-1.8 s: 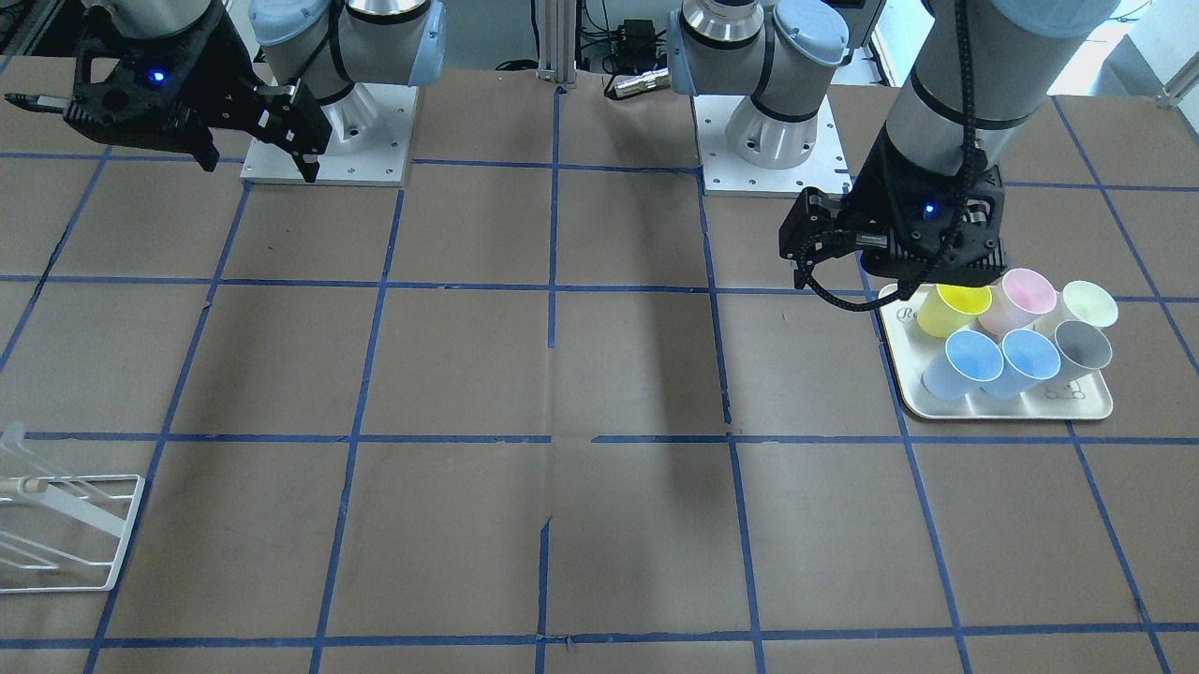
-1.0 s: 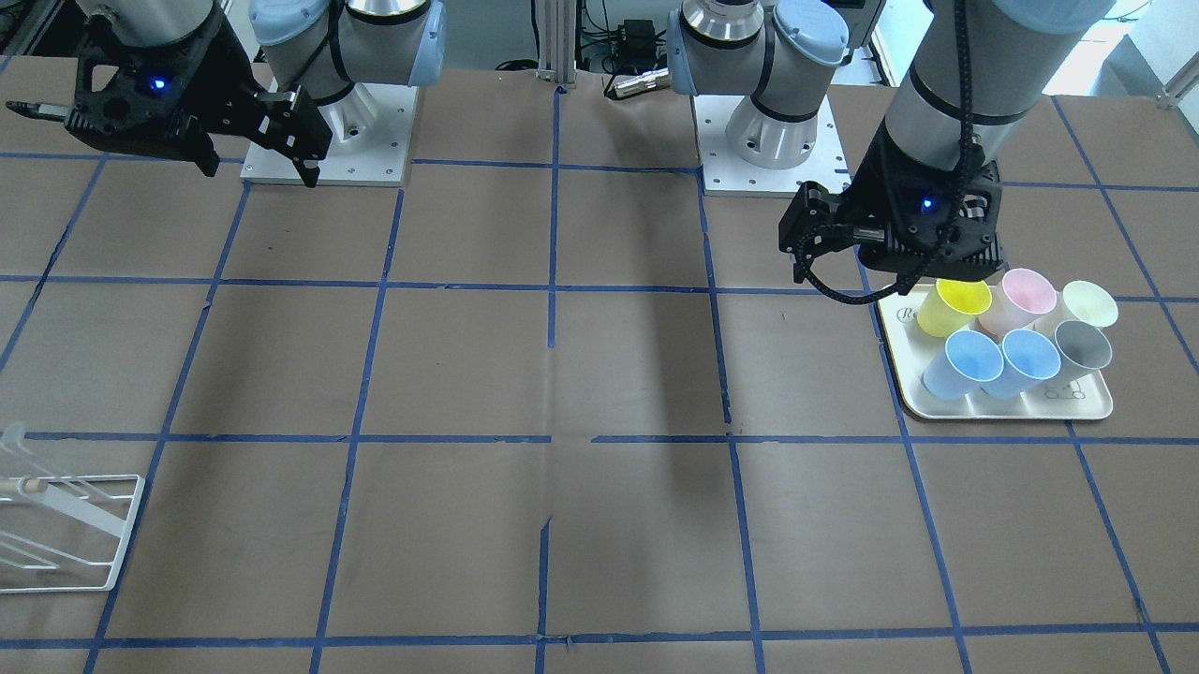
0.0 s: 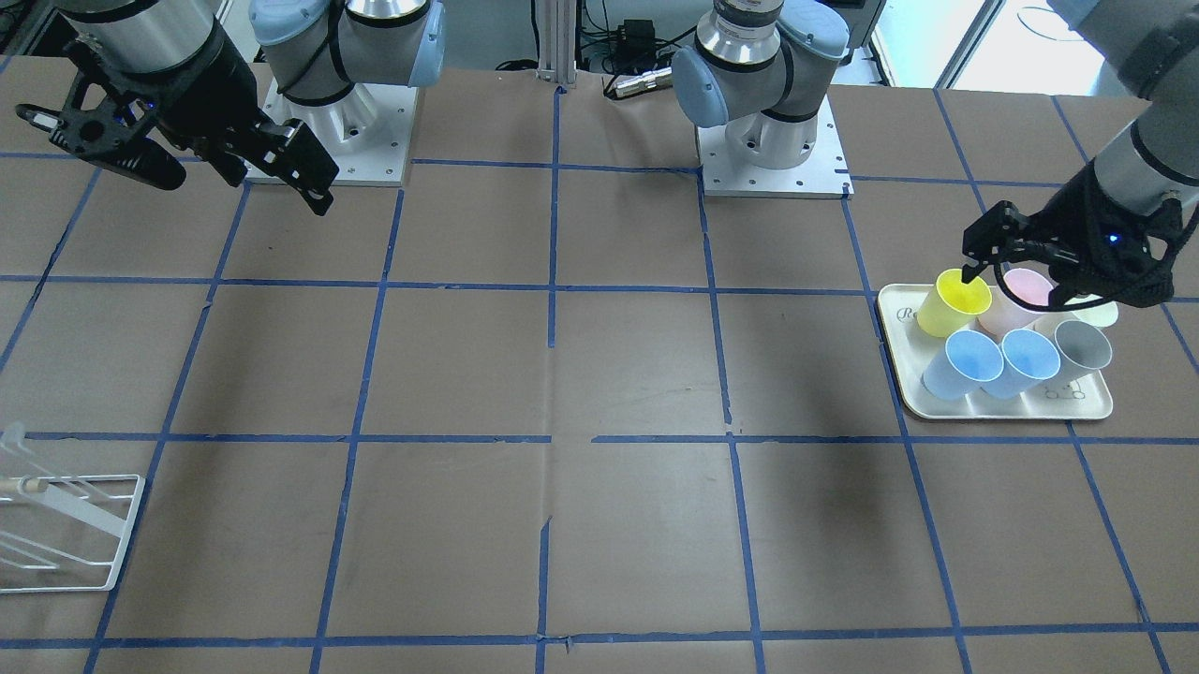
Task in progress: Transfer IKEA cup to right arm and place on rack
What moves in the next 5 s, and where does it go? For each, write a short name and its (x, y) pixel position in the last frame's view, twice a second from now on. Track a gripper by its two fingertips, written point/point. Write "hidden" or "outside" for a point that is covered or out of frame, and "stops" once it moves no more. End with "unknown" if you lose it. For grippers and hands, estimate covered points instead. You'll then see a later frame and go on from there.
light blue cup: (963, 365) (962, 366) (960, 366) (959, 367) (958, 367) (957, 367) (957, 367) (958, 366) (968, 371) (915, 379) (822, 346)
robot's left gripper: (1032, 297)/(953, 275) (1074, 326)/(1001, 302) (1049, 370)/(983, 344) (1025, 385)/(963, 359) (1026, 391)/(967, 368) (1029, 390)/(966, 365) (1022, 387)/(961, 362) (998, 383)/(974, 373) (998, 378)/(996, 377) (960, 385)/(959, 384) (856, 369)/(856, 368)
robot's right gripper: (309, 207)/(227, 179) (393, 249)/(337, 215) (453, 260)/(427, 211) (462, 264)/(440, 211) (466, 270)/(445, 216) (503, 262)/(488, 205) (526, 261)/(518, 198) stops

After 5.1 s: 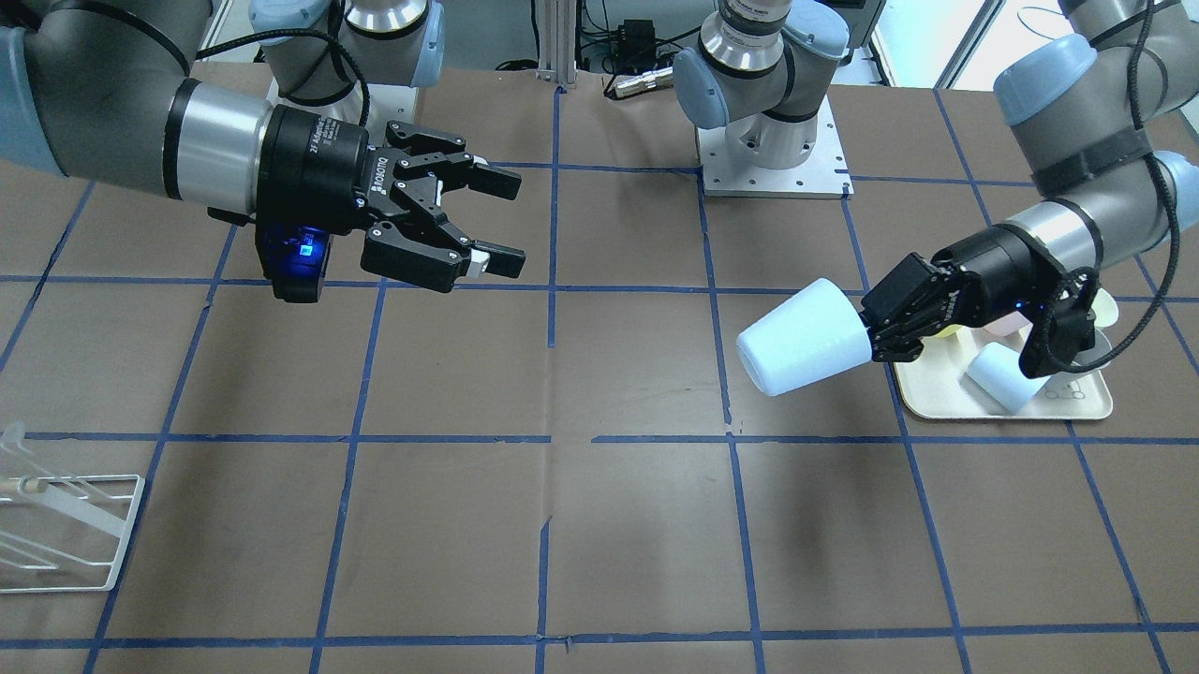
light blue cup: (804, 339) (751, 247) (694, 206) (637, 170) (614, 159) (611, 158) (611, 156) (612, 160) (613, 165) (614, 170) (608, 178)
robot's left gripper: (833, 361)/(833, 359) (763, 293)/(763, 290) (678, 217)/(679, 214) (636, 197)/(637, 195) (628, 195)/(628, 192) (629, 192)/(629, 190) (629, 189)/(629, 187) (628, 189)/(629, 187) (629, 191)/(629, 186) (635, 216)/(641, 151) (650, 217)/(655, 142)
robot's right gripper: (521, 267)/(518, 194) (533, 265)/(531, 186) (538, 253)/(539, 169) (542, 247)/(543, 162) (548, 241)/(549, 156) (581, 228)/(575, 145) (582, 224)/(576, 138) (590, 213)/(584, 129) (603, 204)/(597, 139) (600, 210)/(595, 146) (594, 217)/(590, 154)

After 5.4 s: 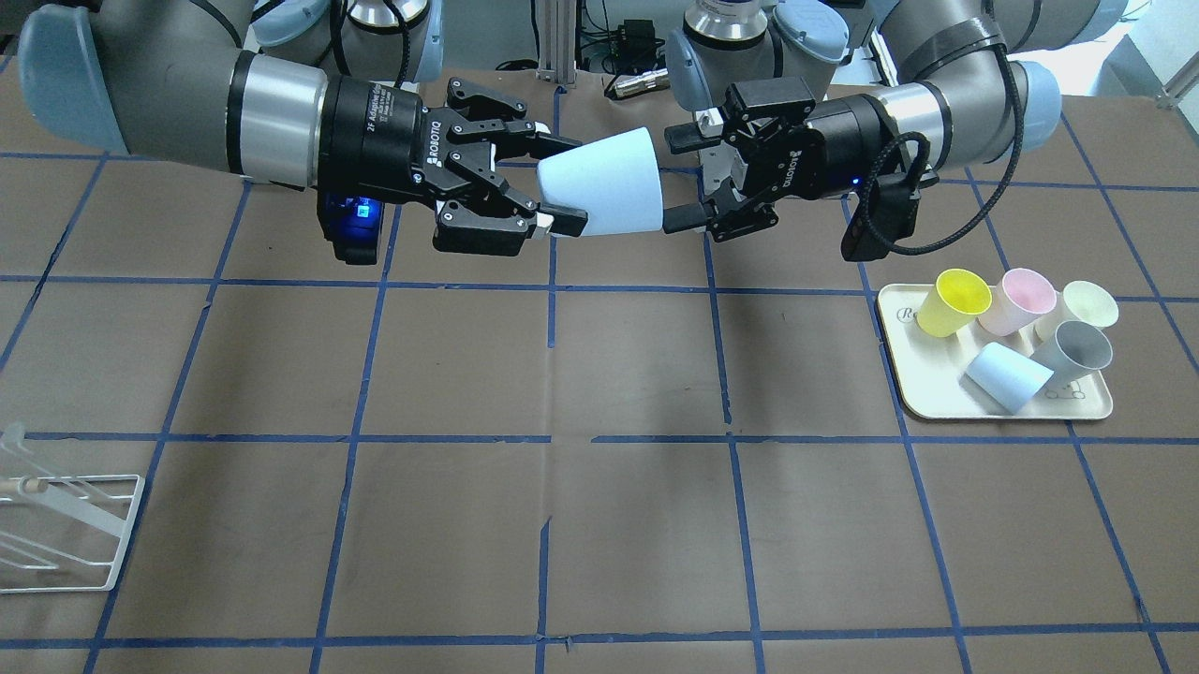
light blue cup: (603, 183) (548, 229) (486, 273) (341, 293) (196, 314) (108, 341) (60, 374) (17, 403) (14, 408) (12, 414) (20, 432)
robot's left gripper: (675, 225)/(685, 154) (775, 263)/(778, 213) (900, 280)/(860, 266) (939, 240)/(855, 242) (910, 268)/(816, 264) (893, 273)/(800, 266) stops
robot's right gripper: (578, 232)/(576, 169) (536, 264)/(538, 201) (439, 312)/(439, 257) (329, 328)/(318, 281) (208, 338)/(186, 290) (39, 348)/(10, 298) outside outside outside outside outside

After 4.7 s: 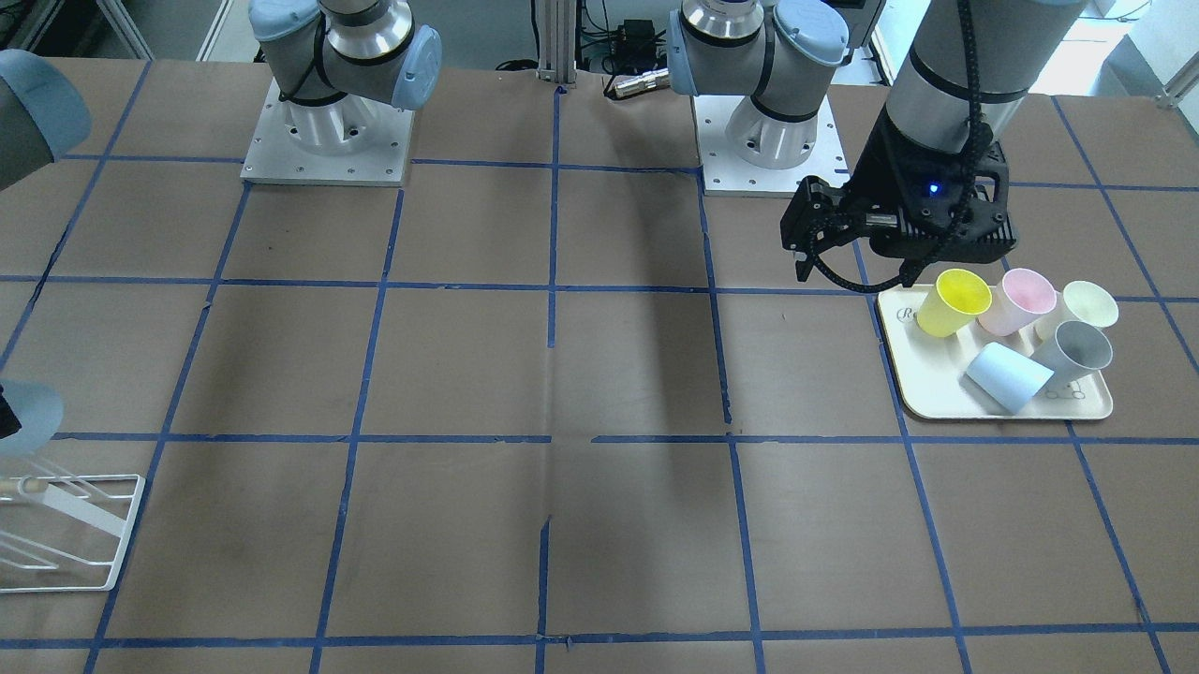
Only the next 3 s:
light blue cup: (11, 416) (25, 441) (35, 455) (40, 452) stops
robot's right gripper: outside outside outside (47, 323)/outside (234, 283)/(161, 246) (320, 241)/(232, 224) (317, 225)/(227, 209)

